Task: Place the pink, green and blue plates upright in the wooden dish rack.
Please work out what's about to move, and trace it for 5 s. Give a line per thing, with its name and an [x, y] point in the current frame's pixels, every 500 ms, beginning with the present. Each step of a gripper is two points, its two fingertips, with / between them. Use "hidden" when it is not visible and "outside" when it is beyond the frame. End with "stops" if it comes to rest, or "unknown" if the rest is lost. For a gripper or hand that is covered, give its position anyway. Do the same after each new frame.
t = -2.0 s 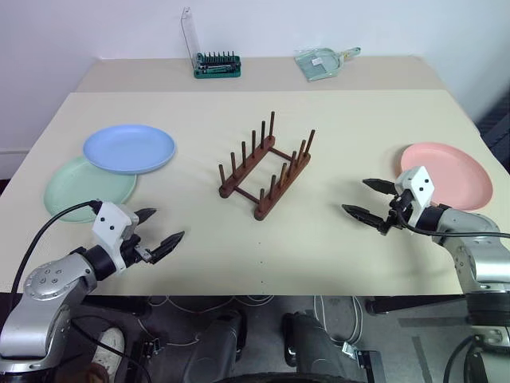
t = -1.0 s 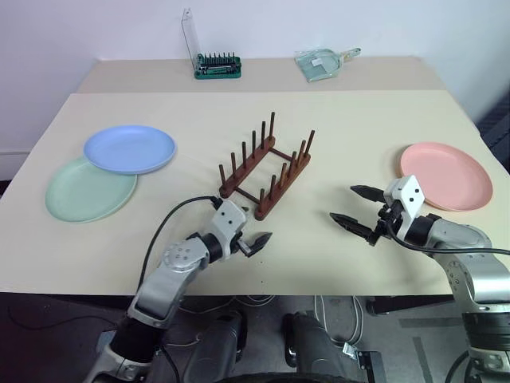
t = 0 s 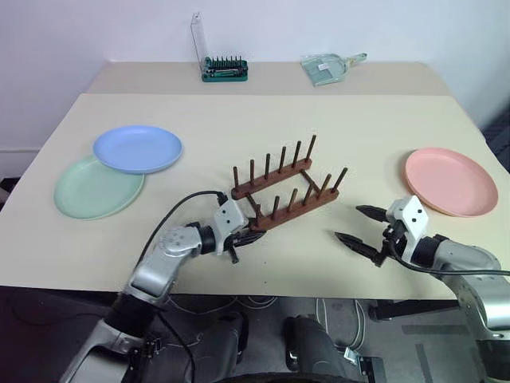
wooden dish rack: [287, 188] [291, 195] [294, 195] [294, 186] [296, 181] stops
pink plate: [451, 182] [449, 181] [447, 180] [446, 180] [448, 180] [448, 180] [448, 178] [424, 76] [370, 110] [354, 130] [346, 144]
green plate: [100, 186] [96, 188] [94, 188] [94, 188] [94, 188] [94, 188] [94, 188] [91, 190] stops
blue plate: [137, 149] [134, 150] [133, 151] [133, 151] [133, 151] [133, 151] [133, 151] [130, 151] stops
left gripper: [252, 219]/[267, 231] [241, 222]/[251, 239] [241, 233]/[245, 241] [247, 220]/[251, 226] [250, 212]/[254, 216] [252, 220]/[256, 226] [261, 221]/[265, 228] [257, 221]/[261, 228] [256, 220]/[259, 228] [242, 206]/[249, 216] [218, 186]/[231, 198]
right gripper: [355, 207]/[335, 233] [358, 213]/[342, 232] [346, 218]/[339, 227] [336, 214]/[331, 220] [352, 205]/[344, 214] [420, 163]/[390, 186] [418, 177]/[413, 184] [401, 97]/[395, 101] [376, 105]/[371, 107] [381, 90]/[371, 95] [395, 56]/[378, 68]

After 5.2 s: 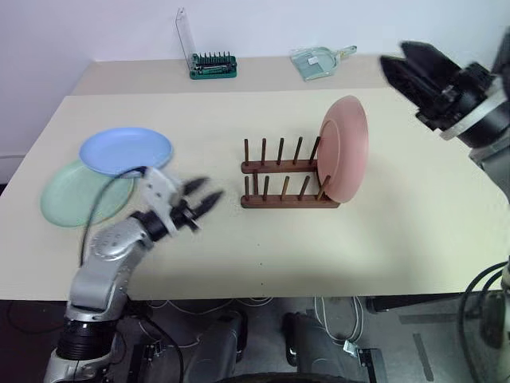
green plate: [87, 192] [89, 190] [92, 189] [74, 194] [87, 98] [126, 77] [170, 81] [214, 85] [251, 51] [288, 93] [298, 124]
blue plate: [126, 152] [128, 150] [130, 148] [146, 156] [154, 154] [155, 154] [155, 155] [155, 156] [154, 156] stops
left gripper: [209, 178]/[223, 191] [108, 182]/[132, 195] [55, 208]/[67, 217] [31, 211]/[35, 218] [20, 110]/[25, 111] [20, 77]/[36, 64] [21, 68]/[51, 39] [22, 58]/[65, 14] [132, 155]/[163, 160] [206, 190]/[234, 215] [216, 192]/[244, 218]
right gripper: [401, 43]/[380, 57] [310, 107]/[299, 136] [266, 162]/[263, 190] [265, 166]/[263, 195] [256, 132]/[245, 180] [243, 127]/[235, 167] [230, 133]/[227, 157] [217, 138]/[219, 146] [254, 76]/[248, 80] [291, 92]/[285, 93] [299, 110]/[293, 112]

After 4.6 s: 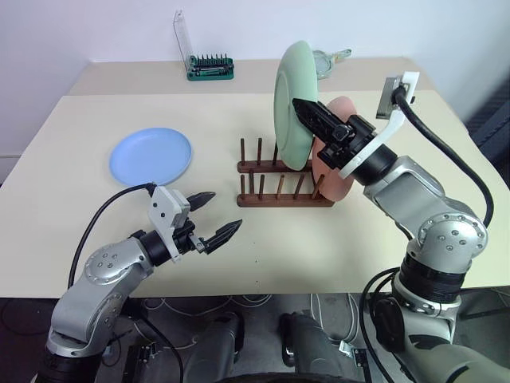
wooden dish rack: [286, 179] [286, 179] [283, 179] [280, 179] [279, 179] [279, 179] [279, 179] [279, 179] [274, 177] stops
pink plate: [335, 149] [335, 149] [333, 150] [330, 150] [329, 150] [329, 150] [329, 150] [329, 150] [323, 148] stops
green plate: [296, 105] [298, 129] [293, 140] [289, 150] [287, 149] [288, 149] [287, 149] [287, 149] [281, 148] stops
blue plate: [151, 158] [151, 158] [152, 157] [153, 156] [154, 156] [155, 155] [152, 160] [151, 76] [242, 54] [226, 48] [251, 21]
left gripper: [216, 193]/[242, 219] [216, 191]/[244, 217] [205, 183]/[235, 205] [194, 174]/[225, 193] [187, 170]/[220, 186] [100, 162]/[120, 176] [118, 171]/[123, 175] [92, 73]/[97, 72] [172, 22]/[178, 19] [118, 8]/[158, 4] [68, 59]/[119, 53]
right gripper: [298, 99]/[292, 100] [299, 113]/[293, 115] [298, 106]/[283, 120] [297, 98]/[273, 126] [302, 79]/[273, 117] [241, 77]/[225, 134] [237, 103]/[223, 155] [229, 106]/[218, 160] [218, 93]/[214, 139] [212, 106]/[211, 121] [232, 49]/[229, 52]

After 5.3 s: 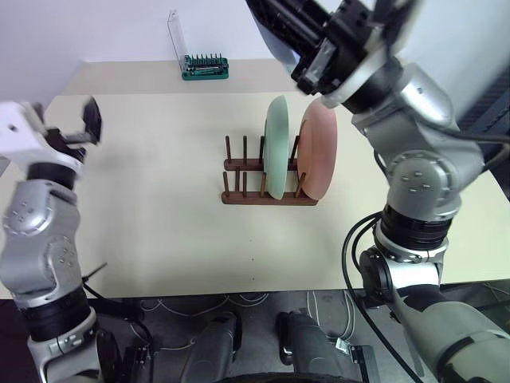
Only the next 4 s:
blue plate: [276, 0] [234, 64] [231, 113] [240, 116] [242, 126] [232, 149] [234, 148] [241, 148] [235, 148]
left gripper: [38, 104]/[92, 97] [124, 153]/[164, 161] [127, 160]/[167, 169] [135, 162]/[174, 170] [143, 164]/[180, 175] [164, 181]/[198, 195] [169, 186]/[201, 202] [162, 188]/[194, 203] [155, 191]/[187, 205]
right gripper: [250, 0]/[244, 0] [237, 37]/[230, 38] [233, 71]/[228, 72] [243, 69]/[238, 70] [246, 79]/[241, 80] [249, 86]/[231, 50] [281, 68]/[256, 37] [407, 98]/[377, 118] [410, 156]/[382, 174]

